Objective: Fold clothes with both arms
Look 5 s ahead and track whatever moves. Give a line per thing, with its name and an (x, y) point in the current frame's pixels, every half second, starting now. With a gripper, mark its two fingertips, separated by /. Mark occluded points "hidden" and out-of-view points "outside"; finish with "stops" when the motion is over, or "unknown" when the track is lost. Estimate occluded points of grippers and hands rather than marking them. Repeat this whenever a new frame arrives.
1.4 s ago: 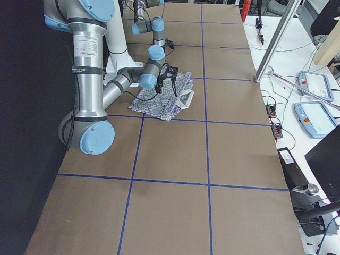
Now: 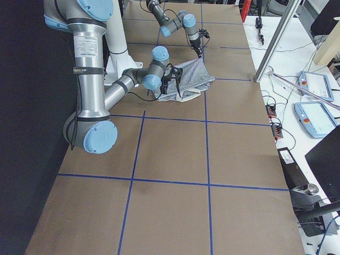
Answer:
striped shirt with white collar: (184, 82) (187, 80) (191, 79) (194, 78) stops
robot's left gripper: (200, 58)/(200, 58) (215, 58)/(215, 58) (222, 61)/(222, 62) (223, 57)/(226, 61) (214, 49)/(216, 54) (205, 39)/(206, 44) (203, 38)/(204, 44) (203, 38)/(204, 44) (203, 38)/(203, 44) stops
robot's right gripper: (169, 81)/(166, 93) (171, 80)/(168, 92) (172, 79)/(169, 91) (177, 79)/(173, 91) (182, 76)/(181, 86) (183, 72)/(183, 80) (172, 74)/(172, 81) (168, 77)/(168, 84) (166, 80)/(166, 86) (166, 81)/(167, 88) (171, 89)/(172, 96)

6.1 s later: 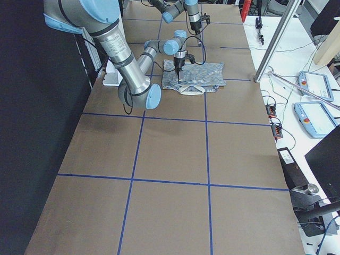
robot's right gripper: (177, 78)/(180, 84) (176, 82)/(178, 88) (179, 86)/(182, 92) (190, 97)/(194, 103) (201, 82)/(206, 89) (200, 78)/(205, 85) (196, 82)/(200, 88) (197, 85)/(201, 91) (204, 91)/(208, 97) (215, 100)/(221, 106) (218, 81)/(223, 87)

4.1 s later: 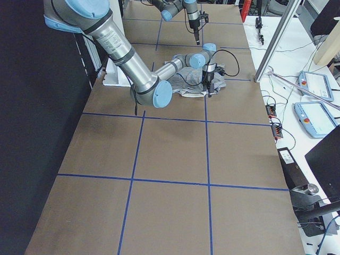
robot's right gripper: (205, 92)/(210, 98) (215, 98)/(222, 105) (218, 80)/(223, 86) (218, 79)/(223, 84) (216, 82)/(221, 87) (223, 88)/(228, 93) (235, 94)/(242, 99) (227, 84)/(232, 92) (218, 85)/(223, 92) (218, 89)/(223, 96) (220, 93)/(226, 100)

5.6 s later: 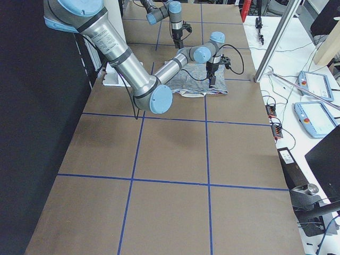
robot's left gripper: (177, 49)/(181, 54) (167, 57)/(172, 63) (165, 60)/(170, 66) (165, 62)/(169, 67) (166, 64)/(167, 66) (166, 64)/(166, 64) (167, 63)/(167, 63) stops
robot's right gripper: (208, 79)/(210, 88) (194, 77)/(193, 87) (192, 76)/(191, 86) (192, 76)/(191, 86) (192, 76)/(191, 85) (191, 75)/(190, 85) (183, 73)/(178, 81) (173, 73)/(165, 80) (171, 78)/(162, 84) (172, 81)/(163, 87) (173, 83)/(164, 89)

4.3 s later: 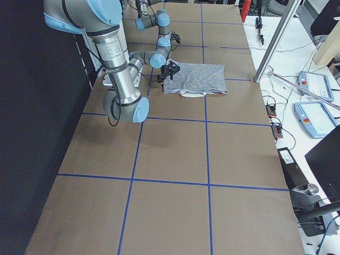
striped shirt with white collar: (195, 79) (195, 79) (195, 79) (195, 79) (194, 78) (191, 77) (186, 76) (182, 75) (185, 75) (189, 75) (191, 75)
robot's left gripper: (168, 61)/(168, 62) (168, 61)/(168, 61) (168, 61)/(168, 61) (168, 61)/(168, 61) (169, 61)/(169, 61) (165, 59)/(165, 59) (152, 55)/(152, 56) (156, 53)/(156, 53) (169, 55)/(169, 55) (175, 54)/(175, 54) (194, 53)/(195, 54)
robot's right gripper: (171, 80)/(163, 86) (173, 83)/(164, 88) (172, 83)/(164, 89) (170, 85)/(165, 88) (168, 85)/(167, 86) (167, 81)/(167, 81) (159, 77)/(158, 77) (158, 76)/(158, 76) (171, 75)/(171, 75) (182, 73)/(182, 74) (205, 71)/(204, 72)

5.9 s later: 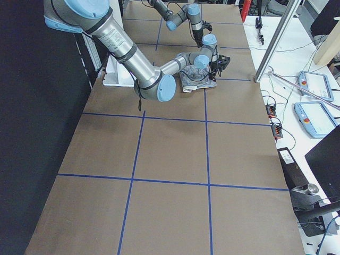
robot's left gripper: (199, 49)/(203, 53) (195, 55)/(200, 59) (197, 60)/(201, 64) (206, 61)/(210, 65) (218, 52)/(222, 56) (228, 35)/(230, 39) (232, 6)/(231, 12) outside outside outside outside
robot's right gripper: (221, 72)/(215, 81) (229, 74)/(224, 84) (233, 78)/(228, 88) (233, 80)/(229, 90) (234, 81)/(230, 91) (240, 89)/(240, 100) (241, 118)/(245, 131) (214, 152)/(219, 170) (189, 158)/(192, 178) stops

